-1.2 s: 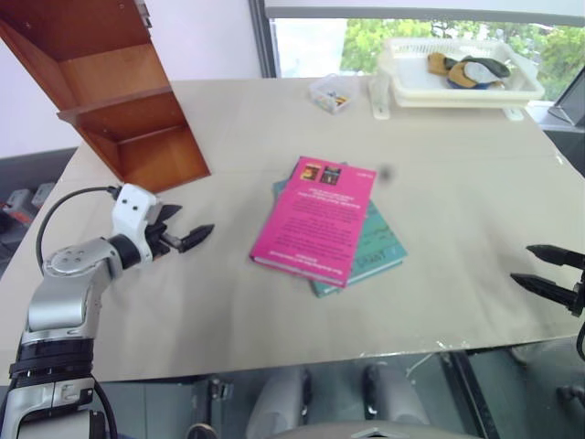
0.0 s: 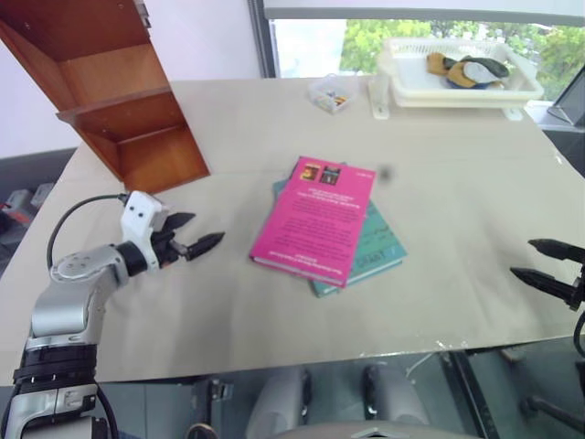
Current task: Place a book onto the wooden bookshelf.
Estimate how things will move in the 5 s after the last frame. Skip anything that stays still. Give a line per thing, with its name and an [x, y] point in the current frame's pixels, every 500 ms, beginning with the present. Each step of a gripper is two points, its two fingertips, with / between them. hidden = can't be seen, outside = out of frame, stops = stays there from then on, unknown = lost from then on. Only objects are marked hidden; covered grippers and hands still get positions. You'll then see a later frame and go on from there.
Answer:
pink hardcover book: [316, 220] [316, 220] [316, 220] [317, 220] [319, 216] [282, 157] [244, 98] [216, 62] [169, 46] [122, 31] [108, 59]
left gripper: [196, 215]/[225, 233] [238, 214]/[250, 229] [277, 213]/[273, 225] [292, 227]/[286, 237] [294, 231]/[291, 238] [265, 159]/[267, 169] [235, 86]/[243, 101] [213, 40]/[223, 58] [170, 25]/[180, 43] [127, 10]/[136, 29] [94, 35]/[98, 61]
right gripper: [527, 241]/[509, 269] [508, 229]/[500, 268] [490, 218]/[495, 269] [485, 216]/[492, 274] [488, 214]/[494, 271] [502, 176]/[516, 224] [516, 137]/[538, 177] [519, 116]/[544, 149] [517, 112]/[540, 147] [516, 109]/[536, 145] [512, 110]/[530, 145]

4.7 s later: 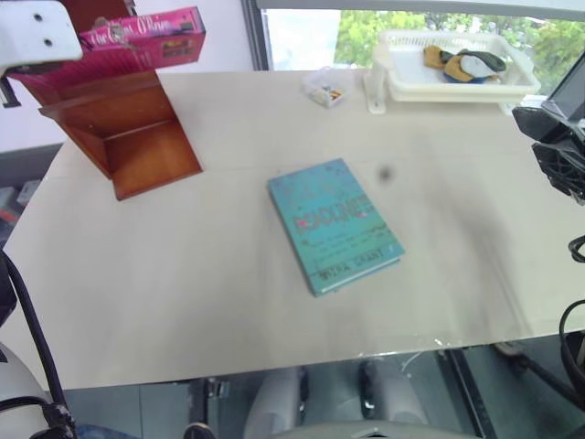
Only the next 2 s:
pink hardcover book: [108, 50] [108, 65] [109, 76] [115, 78] [127, 81]
left gripper: [108, 24]/[117, 43] [85, 42]/[86, 73] [38, 49]/[37, 95] [153, 97]/[182, 154] [219, 236]/[242, 263]
right gripper: [513, 110]/[532, 145] [511, 110]/[528, 145] [509, 110]/[525, 145] [520, 130]/[532, 165] [518, 213]/[511, 247]

